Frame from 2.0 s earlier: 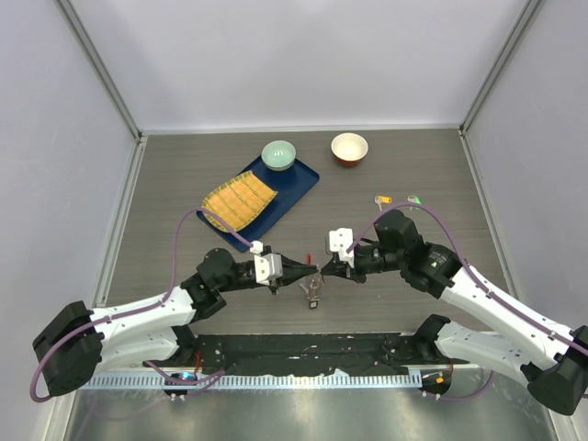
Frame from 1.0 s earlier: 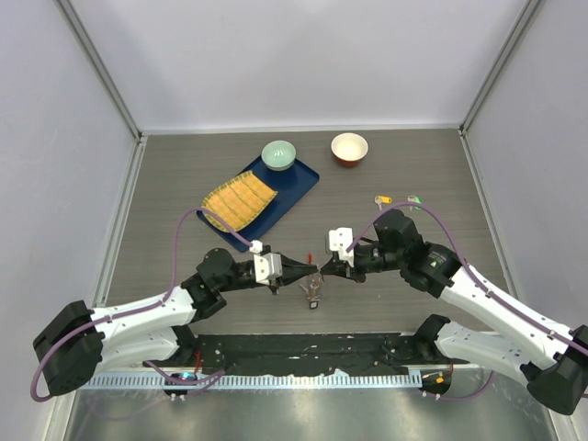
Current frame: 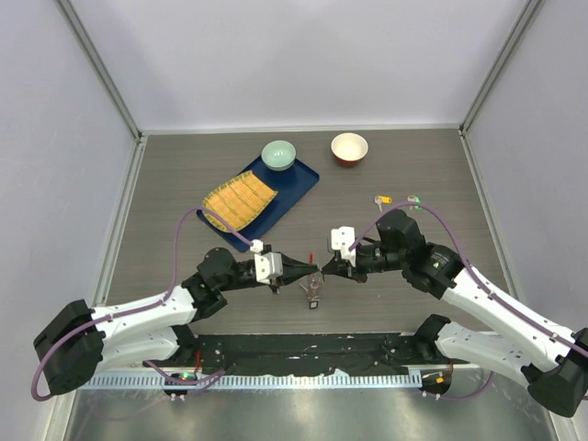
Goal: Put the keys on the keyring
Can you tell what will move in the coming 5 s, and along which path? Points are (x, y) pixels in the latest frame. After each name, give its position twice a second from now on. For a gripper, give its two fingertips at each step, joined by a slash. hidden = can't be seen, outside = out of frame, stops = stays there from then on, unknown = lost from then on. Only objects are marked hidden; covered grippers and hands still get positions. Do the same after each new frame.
red-handled keyring with tagged keys: (313, 279) (313, 279) (313, 279) (312, 279) (312, 276) (312, 270) (311, 266) (306, 265) (304, 262) (305, 256) (308, 252)
robot's left gripper: (318, 268)/(318, 268) (319, 267)/(319, 267) (317, 268)/(317, 268) (317, 267)/(317, 268) (315, 259)/(315, 259) (314, 249)/(314, 249) (316, 245)/(316, 245) (314, 240)/(314, 240) (307, 246)/(307, 246) (307, 240)/(307, 240) (313, 233)/(313, 233)
robot's right gripper: (322, 270)/(322, 270) (322, 269)/(322, 269) (322, 269)/(322, 269) (321, 269)/(321, 269) (320, 265)/(320, 265) (318, 261)/(318, 261) (316, 258)/(316, 258) (315, 260)/(317, 254) (321, 240)/(325, 232) (313, 243)/(315, 237) (315, 237)/(318, 231)

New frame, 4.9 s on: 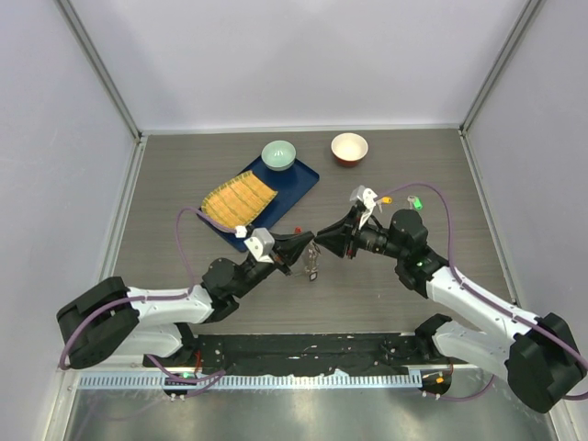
red-handled keyring with tagged keys: (308, 253) (311, 250) (312, 248) (315, 247) (312, 246) (313, 248) (314, 257) (308, 273) stops
robot's left gripper: (312, 233)/(312, 233) (317, 230)/(317, 230) (319, 228)/(319, 229) (320, 229)/(320, 229) (321, 228)/(321, 228) (308, 223)/(313, 229) (309, 234)/(314, 245) (307, 257)/(309, 266) (310, 262)/(311, 270) (311, 267)/(311, 270) (308, 264)/(308, 264)
robot's right gripper: (315, 238)/(318, 233) (318, 236)/(321, 230) (319, 234)/(322, 229) (319, 234)/(321, 229) (319, 230)/(319, 230) (318, 233)/(318, 233) (316, 247)/(316, 247) (313, 262)/(313, 262) (312, 264)/(312, 264) (313, 264)/(313, 264) (314, 259)/(316, 252)

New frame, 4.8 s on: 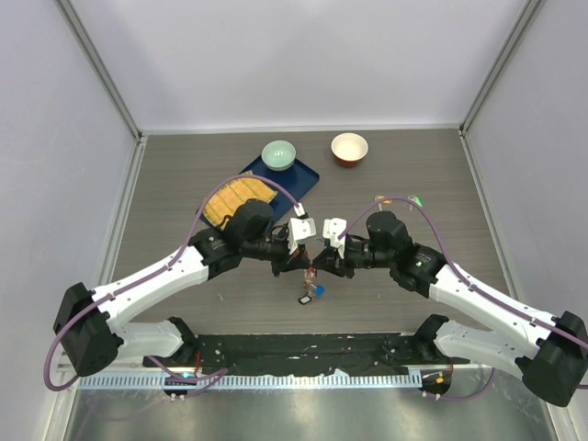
red-handled keyring with tagged keys: (310, 272) (308, 270) (307, 267) (307, 266) (308, 264) (309, 262) (309, 261) (307, 256) (307, 253) (286, 285) (279, 296)
robot's left gripper: (310, 266)/(310, 266) (307, 261)/(307, 261) (309, 257)/(309, 257) (309, 254)/(309, 255) (309, 253)/(309, 253) (311, 249)/(311, 249) (309, 247)/(309, 247) (308, 244)/(308, 244) (306, 241)/(306, 241) (303, 221)/(303, 222) (268, 225)/(279, 231)
robot's right gripper: (313, 265)/(313, 261) (315, 254)/(317, 247) (313, 257)/(315, 250) (314, 256)/(316, 249) (316, 253)/(319, 245) (314, 251)/(318, 243) (315, 247)/(315, 247) (310, 250)/(310, 250) (309, 247)/(309, 247) (310, 259)/(322, 242) (305, 267)/(322, 247)

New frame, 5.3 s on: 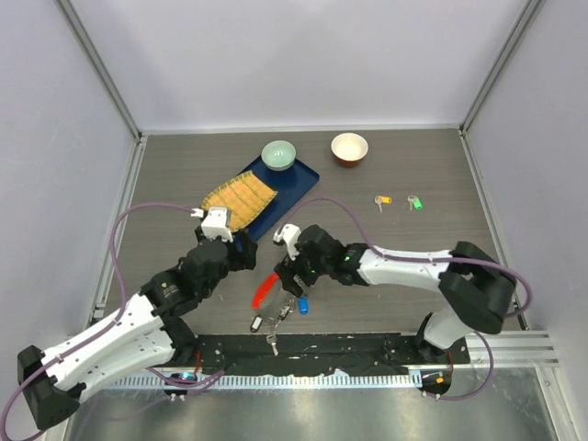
red-handled keyring with tagged keys: (278, 296) (278, 286) (299, 255) (302, 253) (301, 254) (303, 259) (305, 260) (308, 258) (311, 259) (314, 262) (312, 265)
robot's left gripper: (230, 241)/(256, 243) (209, 262)/(238, 259) (242, 267)/(267, 268) (245, 252)/(267, 252) (238, 257)/(259, 256) (239, 259)/(261, 259) (262, 264)/(286, 271) (286, 260)/(307, 273) (295, 274)/(314, 285) (306, 293)/(324, 301) (285, 262)/(297, 265)
robot's right gripper: (286, 286)/(301, 264) (282, 272)/(300, 250) (310, 243)/(334, 227) (290, 238)/(304, 234) (284, 258)/(292, 256) (289, 273)/(292, 272) (303, 256)/(322, 246) (318, 252)/(338, 245) (323, 247)/(344, 241) (326, 247)/(343, 241) (328, 249)/(339, 245)

